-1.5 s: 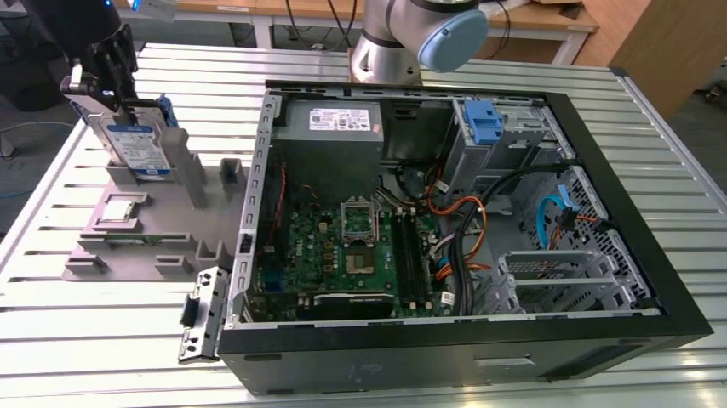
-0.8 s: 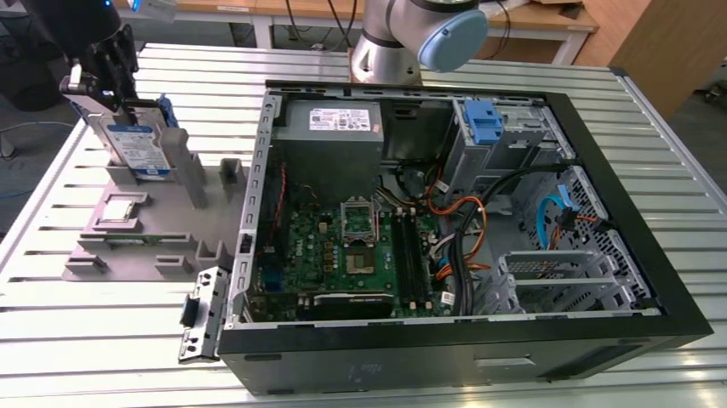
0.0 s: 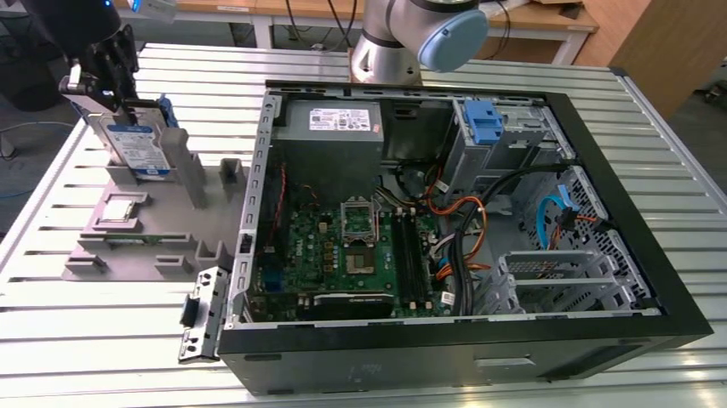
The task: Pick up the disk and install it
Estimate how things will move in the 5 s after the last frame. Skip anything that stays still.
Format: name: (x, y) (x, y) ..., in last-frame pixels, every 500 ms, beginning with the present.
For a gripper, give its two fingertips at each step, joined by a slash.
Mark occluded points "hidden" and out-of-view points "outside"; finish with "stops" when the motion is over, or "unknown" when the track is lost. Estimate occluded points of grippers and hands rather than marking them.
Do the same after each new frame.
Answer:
hard disk in blue caddy: (133, 141) (133, 141) (133, 141) (133, 141) (133, 140) (133, 140) (132, 138) (131, 137) (130, 133) (128, 130) (127, 127)
gripper: (135, 110)/(128, 124) (135, 110)/(128, 124) (135, 110)/(128, 124) (135, 110)/(128, 123) (135, 110)/(128, 123) (135, 109)/(127, 122) (134, 109)/(127, 122) (133, 107)/(126, 120) (131, 103)/(124, 116) (129, 99)/(122, 112) (127, 95)/(120, 108)

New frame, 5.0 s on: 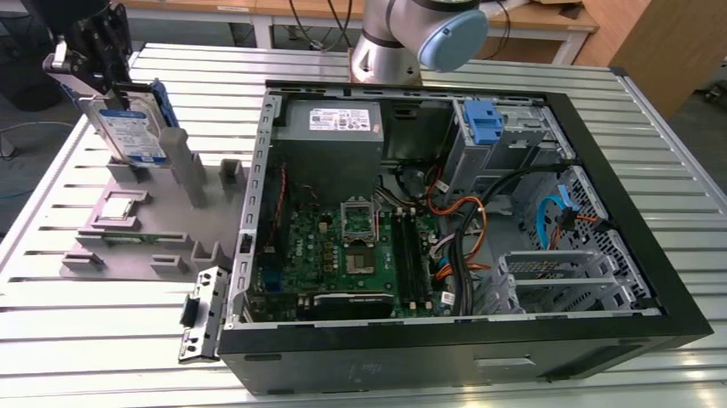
hard disk in blue caddy: (127, 127) (126, 125) (125, 123) (123, 119) (121, 116) (120, 114) (119, 111) (118, 109) (117, 106) (116, 104) (114, 99)
gripper: (127, 95)/(120, 108) (127, 94)/(119, 107) (125, 91)/(117, 104) (123, 86)/(115, 99) (120, 81)/(112, 95) (120, 81)/(112, 94) (119, 78)/(110, 91) (118, 76)/(109, 89) (117, 75)/(108, 88) (114, 70)/(106, 83) (111, 63)/(102, 76)

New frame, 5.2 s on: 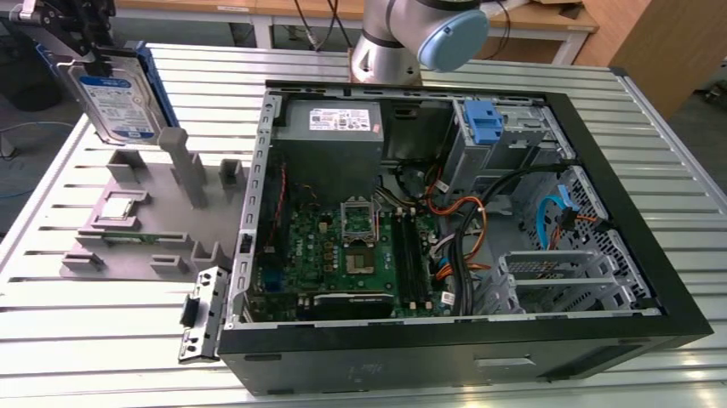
hard disk in blue caddy: (112, 97) (112, 97) (111, 96) (110, 94) (110, 92) (109, 90) (108, 88) (106, 85) stops
gripper: (110, 62)/(101, 75) (109, 60)/(100, 73) (109, 60)/(100, 73) (106, 54)/(97, 68) (106, 53)/(97, 67) (106, 53)/(96, 66) (106, 53)/(96, 66) (104, 50)/(95, 63) (101, 44)/(91, 57) stops

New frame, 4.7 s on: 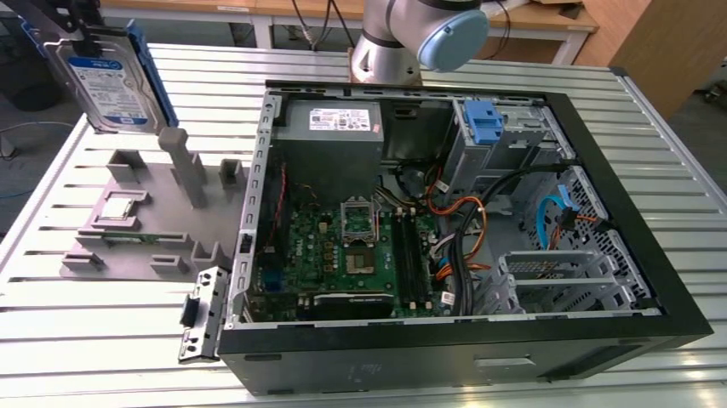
hard disk in blue caddy: (104, 82) (103, 78) (102, 75) (100, 72) (99, 69) (98, 66) (97, 63) stops
gripper: (100, 42)/(91, 55) (99, 40)/(90, 53) (97, 36)/(87, 49) (95, 31)/(85, 44) (93, 25)/(82, 38) (92, 24)/(82, 37) (91, 23)/(81, 36) (90, 21)/(80, 34) stops

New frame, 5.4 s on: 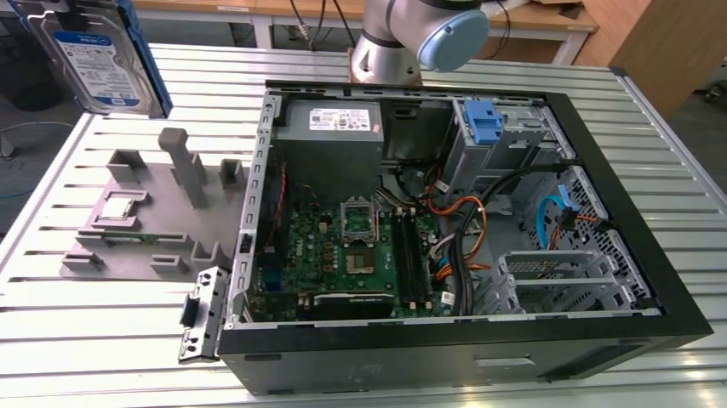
hard disk in blue caddy: (93, 58) (93, 58) (93, 56) (92, 54) (91, 52) (91, 52) (91, 51) (91, 51) (89, 48) (86, 44) (82, 37)
gripper: (88, 17)/(78, 30) (88, 16)/(78, 29) (87, 14)/(76, 27) (86, 11)/(75, 24) (85, 10)/(74, 23) (85, 10)/(74, 23) (85, 9)/(74, 22) (85, 9)/(74, 22) (84, 7)/(73, 20) (80, 0)/(69, 13) outside/(64, 5)

